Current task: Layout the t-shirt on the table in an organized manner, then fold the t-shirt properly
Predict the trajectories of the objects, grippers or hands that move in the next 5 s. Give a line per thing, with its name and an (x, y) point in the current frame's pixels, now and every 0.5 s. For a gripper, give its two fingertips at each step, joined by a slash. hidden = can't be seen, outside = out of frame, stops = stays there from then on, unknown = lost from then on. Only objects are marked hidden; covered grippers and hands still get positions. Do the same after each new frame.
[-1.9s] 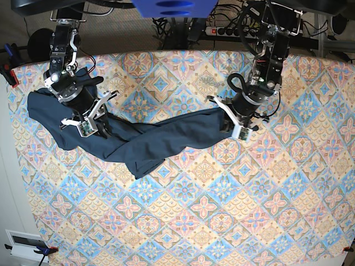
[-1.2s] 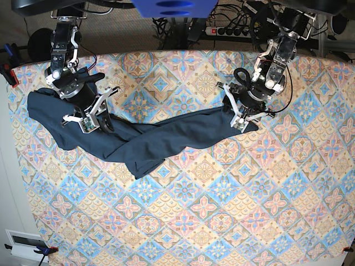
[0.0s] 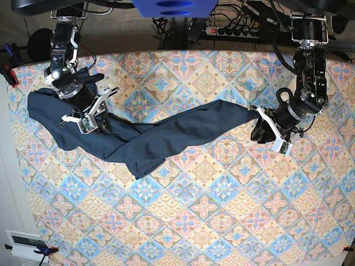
dark blue t-shirt: (122, 130) (122, 130) (120, 130) (140, 134) (199, 122) (198, 122) (197, 122) (197, 122) (197, 122) (192, 122) (181, 130)
robot's left gripper: (254, 141)/(250, 139) (253, 123)/(242, 112) (232, 107)/(231, 106) (273, 155)/(272, 154) (320, 150)/(319, 150) (318, 148)/(317, 148) (315, 144)/(314, 145) (315, 145)/(314, 145) (315, 145)/(314, 145) (315, 145)/(314, 145) (316, 139)/(316, 139)
robot's right gripper: (110, 129)/(107, 130) (111, 123)/(108, 125) (111, 124)/(108, 126) (110, 124)/(106, 126) (117, 116)/(113, 117) (109, 106)/(102, 109) (100, 105)/(91, 108) (101, 108)/(92, 110) (108, 111)/(100, 113) (113, 106)/(112, 107) (70, 148)/(69, 148)

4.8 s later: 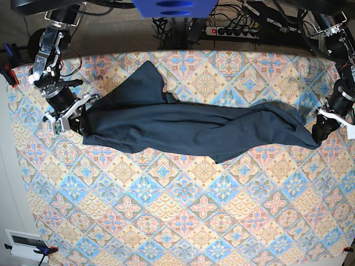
dark blue t-shirt: (188, 122) (169, 142) (166, 157) (159, 159) (153, 156) (150, 153) (151, 153) (145, 152) (166, 149) (163, 144) (154, 142)
robot's left gripper: (315, 143)/(315, 143) (323, 150)/(322, 150) (342, 179)/(341, 179) (320, 195)/(319, 196) (307, 176)/(297, 178) (276, 130)/(266, 130) (250, 145)/(240, 145) (238, 155)/(237, 155) (281, 161)/(280, 161) (314, 164)/(314, 164) (286, 147)/(285, 147)
robot's right gripper: (88, 130)/(87, 131) (45, 165)/(44, 165) (28, 174)/(27, 174) (39, 178)/(39, 179) (38, 181)/(38, 181) (39, 180)/(38, 180) (48, 181)/(47, 181) (47, 180)/(46, 180) (47, 180)/(46, 180) (51, 177)/(50, 178) (51, 170)/(50, 170)

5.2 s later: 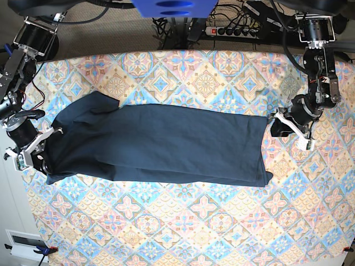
dark blue t-shirt: (153, 142) (153, 142) (153, 142) (154, 141) (160, 140) (164, 139) (164, 139) (164, 139) (164, 139) (164, 139) (167, 143)
robot's left gripper: (278, 137)/(272, 137) (259, 124)/(253, 124) (276, 126)/(267, 128) (255, 128)/(252, 129) (266, 130)/(265, 130) (266, 128)/(265, 128) (266, 128)/(266, 128) (266, 128)/(266, 128) (266, 128)/(266, 128) (268, 131)/(268, 131) (281, 152)/(280, 152)
robot's right gripper: (51, 170)/(50, 170) (51, 170)/(50, 170) (51, 170)/(50, 171) (51, 172)/(50, 172) (54, 144)/(52, 144) (49, 123)/(43, 124) (70, 106)/(61, 108) (78, 100)/(69, 101) (93, 104)/(84, 105) (92, 104)/(91, 104) (82, 125)/(82, 126)

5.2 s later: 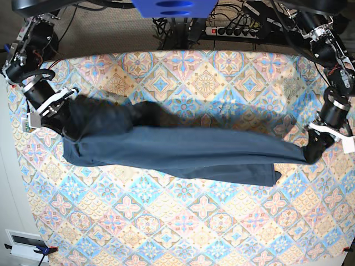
dark blue t-shirt: (168, 145) (169, 165) (173, 194) (179, 231) (180, 231) (180, 187) (186, 153) (192, 133) (196, 120) (198, 122) (198, 132)
robot's left gripper: (306, 162)/(305, 162) (330, 200)/(329, 200) (320, 246)/(320, 246) outside (341, 262)/(341, 263) (335, 192)/(335, 192) (327, 129)/(327, 129) (330, 97)/(329, 97) (328, 83)/(327, 83) (329, 83)/(329, 83) (334, 98)/(334, 98)
robot's right gripper: (78, 134)/(78, 134) (49, 169)/(49, 169) (48, 233)/(47, 233) outside outside (26, 198)/(26, 198) (49, 126)/(49, 126) (67, 82)/(67, 82) (80, 58)/(80, 58) (84, 52)/(84, 52) (86, 90)/(86, 90)

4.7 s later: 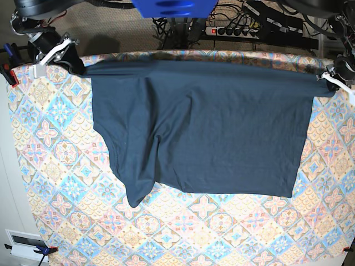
dark blue t-shirt: (198, 125) (199, 136) (198, 141) stops
robot's left gripper: (331, 90)/(330, 90) (336, 108)/(336, 108) (329, 128)/(329, 128) (325, 129)/(325, 129) (310, 129)/(305, 131) (317, 109)/(309, 112) (311, 107)/(305, 112) (303, 114)/(302, 114) stops
robot's right gripper: (83, 69)/(82, 69) (96, 97)/(96, 97) (108, 119)/(107, 119) (108, 133)/(108, 133) (109, 133)/(108, 133) (109, 109)/(105, 110) (111, 100)/(106, 101) (112, 90)/(107, 91) (113, 84)/(108, 84) (106, 86)/(101, 86) (106, 100)/(100, 101)

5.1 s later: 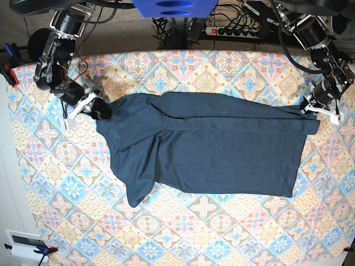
dark blue t-shirt: (198, 144) (198, 144) (202, 142) (212, 137) (214, 136) (214, 136) (215, 136) (205, 131) (196, 119) (193, 111) (192, 105)
robot's left gripper: (305, 113)/(304, 113) (304, 113)/(304, 113) (312, 108)/(311, 108) (318, 99)/(317, 99) (317, 99)/(317, 99) (317, 99)/(317, 100) (317, 99)/(317, 100) (317, 99)/(317, 100) (317, 91)/(316, 92) (317, 81)/(316, 81) (318, 76)/(312, 78)
robot's right gripper: (109, 111)/(103, 111) (112, 105)/(107, 104) (101, 101)/(101, 101) (98, 92)/(98, 92) (102, 110)/(94, 112) (112, 104)/(104, 106) (125, 104)/(118, 106) (100, 97)/(100, 98) (86, 80)/(85, 80) (86, 60)/(85, 60) (74, 57)/(70, 58)

